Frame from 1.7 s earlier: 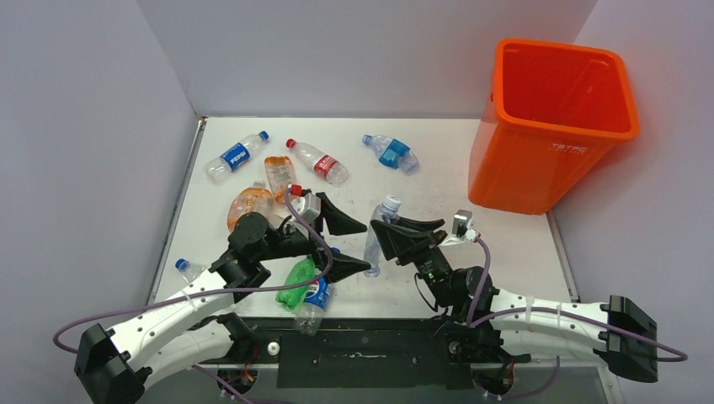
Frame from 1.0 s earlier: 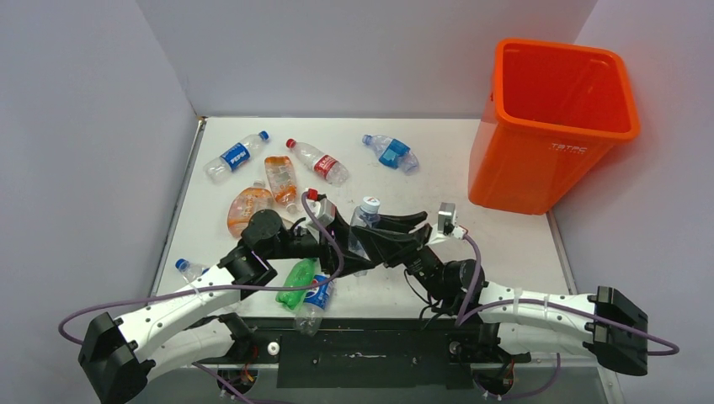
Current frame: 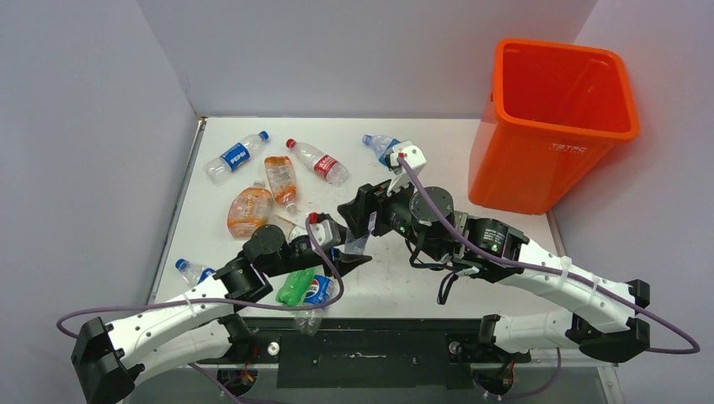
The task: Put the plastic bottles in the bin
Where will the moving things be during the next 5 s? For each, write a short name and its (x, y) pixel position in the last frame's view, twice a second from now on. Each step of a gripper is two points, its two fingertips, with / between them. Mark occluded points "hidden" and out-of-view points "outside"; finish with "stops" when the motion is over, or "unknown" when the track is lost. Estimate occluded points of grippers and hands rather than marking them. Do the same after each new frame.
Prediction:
clear bottle with white cap: (359, 230) (357, 231) (371, 216) (460, 124) hidden hidden hidden hidden hidden hidden hidden
robot's left gripper: (366, 238)/(371, 254) (364, 237)/(370, 254) (357, 224)/(372, 262) (346, 213)/(368, 247) (350, 219)/(371, 253) (348, 218)/(370, 251) (346, 218)/(368, 250) (322, 203)/(352, 229) (286, 201)/(322, 220) stops
robot's right gripper: (340, 207)/(366, 194) (349, 210)/(368, 202) (357, 207)/(369, 201) (523, 71)/(542, 75) (525, 15)/(544, 23) (601, 38)/(613, 49) (541, 33)/(577, 58) (426, 87)/(466, 97) (361, 254)/(389, 250) (321, 271)/(346, 271) (314, 268)/(341, 269)

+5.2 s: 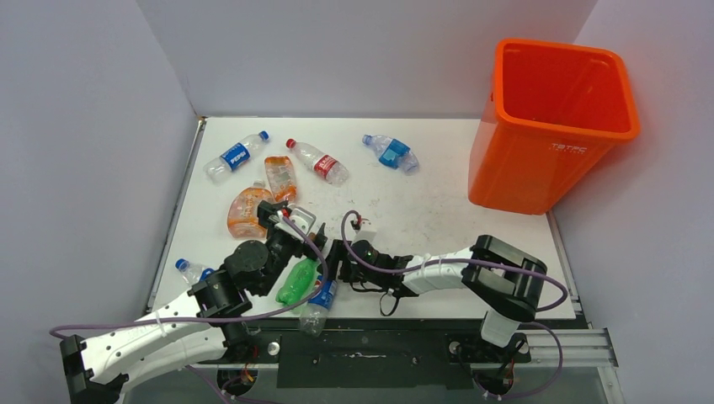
Pepsi bottle with round logo: (321, 296) (345, 296) (367, 261) (372, 254) (371, 251) (361, 244) (351, 237) (353, 236) (358, 237) (442, 145) hidden
robot's left gripper: (288, 201)/(323, 222) (296, 203)/(329, 226) (337, 227)/(358, 260) (361, 247)/(374, 281) (371, 259)/(377, 275) (358, 250)/(364, 265) (349, 239)/(357, 255) (350, 240)/(358, 255) (343, 232)/(363, 267) (327, 221)/(353, 253) (331, 221)/(356, 254)
robot's right gripper: (320, 269)/(339, 269) (341, 266)/(361, 265) (369, 229)/(389, 225) (375, 232)/(393, 224) (374, 231)/(389, 219) (385, 222)/(409, 203) (359, 230)/(382, 215) (358, 216)/(373, 207) (359, 216)/(369, 210) (451, 100)/(470, 100) (554, 33)/(569, 45)

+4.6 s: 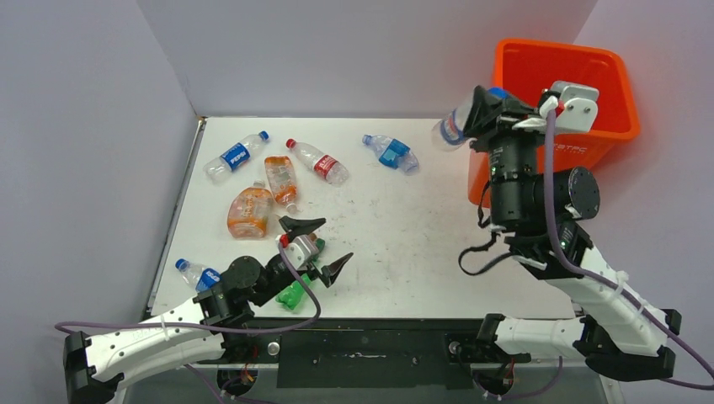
green plastic bottle: (298, 281) (298, 281) (298, 281) (298, 281) (298, 281) (298, 281) (298, 281) (304, 281) (319, 251) (338, 233) (340, 239)
robot's left gripper: (326, 219)/(352, 251) (331, 222)/(356, 255) (331, 222)/(357, 254) (331, 223)/(357, 254) (316, 210)/(349, 233) (287, 251)/(321, 260) (288, 268)/(321, 278) (297, 277)/(315, 283) (315, 241)/(331, 248) (343, 220)/(352, 232) (347, 229)/(351, 244)
robot's right gripper: (478, 86)/(497, 89) (573, 22)/(587, 35) (602, 42)/(611, 56) (527, 0)/(560, 34) (416, 122)/(448, 133) (384, 225)/(408, 230) (371, 251)/(394, 251) (374, 246)/(396, 246) (363, 254)/(381, 245) (334, 281)/(353, 257) (331, 269)/(358, 246)

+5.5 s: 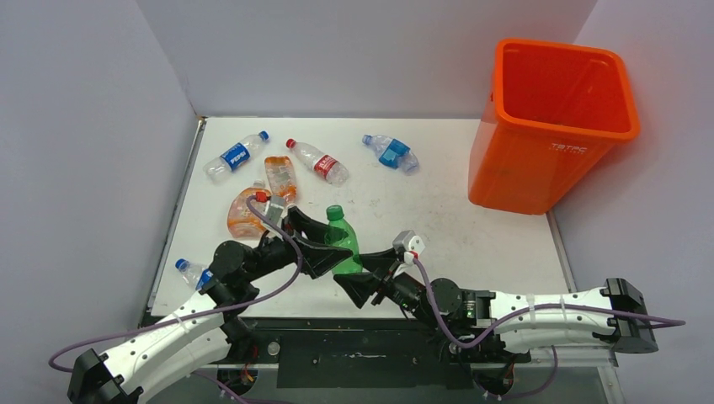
green plastic bottle: (341, 243) (348, 250) (348, 247) (340, 242) (336, 242) (336, 244) (342, 238) (382, 188) (422, 138) (456, 95) hidden
robot's left gripper: (348, 233)/(352, 250) (355, 243)/(358, 255) (352, 238)/(357, 255) (344, 233)/(352, 249) (341, 231)/(350, 248) (339, 231)/(349, 248) (340, 236)/(350, 252) (330, 223)/(350, 254) (274, 202)/(307, 220) (285, 206)/(318, 222) (291, 207)/(324, 225)
robot's right gripper: (337, 271)/(352, 255) (340, 275)/(355, 258) (361, 259)/(386, 229) (341, 236)/(372, 213) (332, 227)/(358, 213) (327, 215)/(342, 208) (329, 219)/(341, 214) (352, 214)/(364, 209) (500, 105)/(514, 107) (477, 41)/(498, 48) (602, 6)/(612, 22)

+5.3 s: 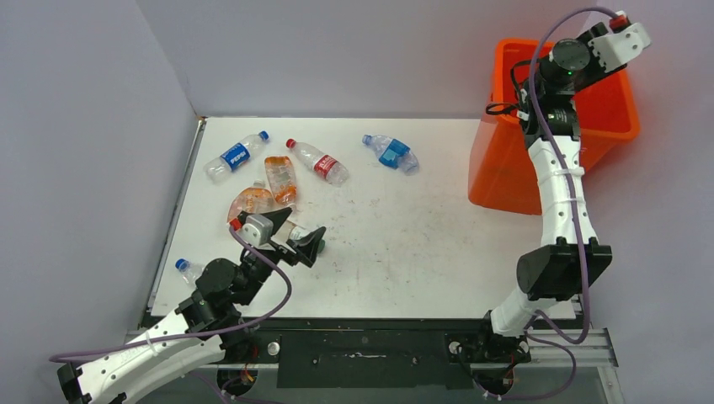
coffee bottle with green cap: (296, 233) (296, 233) (296, 233) (296, 233) (296, 233) (296, 233) (308, 238) (337, 252) (348, 256) (352, 262) (352, 268)
robot's left gripper: (292, 208)/(325, 226) (295, 209)/(328, 227) (280, 207)/(316, 218) (261, 206)/(301, 214) (261, 203)/(301, 213) (266, 204)/(305, 215) (268, 204)/(307, 217) (281, 205)/(316, 226) (326, 231)/(345, 268) (341, 251)/(351, 290) (338, 242)/(348, 270)
robot's right gripper: (600, 44)/(609, 57) (575, 20)/(599, 55) (388, 71)/(427, 78) (350, 232)/(377, 220) (321, 262)/(342, 243) (306, 255)/(326, 234) (317, 254)/(325, 244) (346, 268)/(357, 257) (373, 276)/(384, 263) (375, 279)/(385, 265) (371, 284)/(380, 269)

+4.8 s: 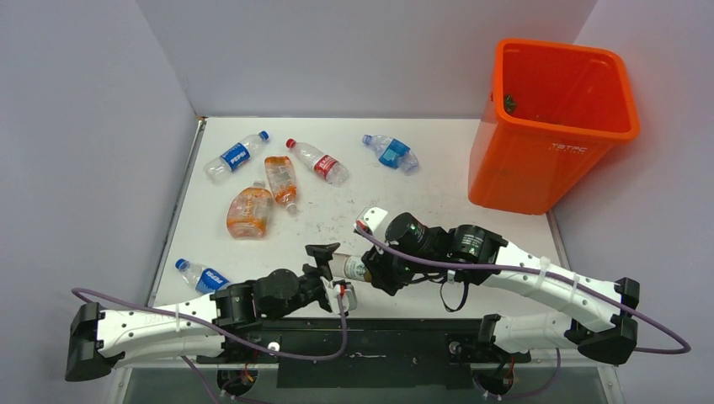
coffee bottle with green cap: (354, 268) (350, 268) (349, 249) (348, 232) (349, 233) (368, 218) (388, 202) hidden hidden hidden hidden
robot's left gripper: (340, 244)/(350, 281) (341, 250)/(347, 267) (352, 243)/(362, 262) (356, 238)/(362, 252) (356, 241)/(362, 257) (347, 233)/(362, 270) (333, 225)/(355, 259) (337, 231)/(359, 265) (341, 233)/(363, 267) (343, 236)/(364, 270) (308, 217)/(342, 237)
robot's right gripper: (374, 283)/(384, 268) (365, 282)/(377, 263) (395, 239)/(418, 209) (357, 227)/(383, 204) (340, 215)/(359, 200) (340, 217)/(353, 206) (457, 96)/(482, 95) (548, 27)/(566, 40) (593, 32)/(606, 49) (533, 16)/(565, 48) (406, 104)/(443, 111)

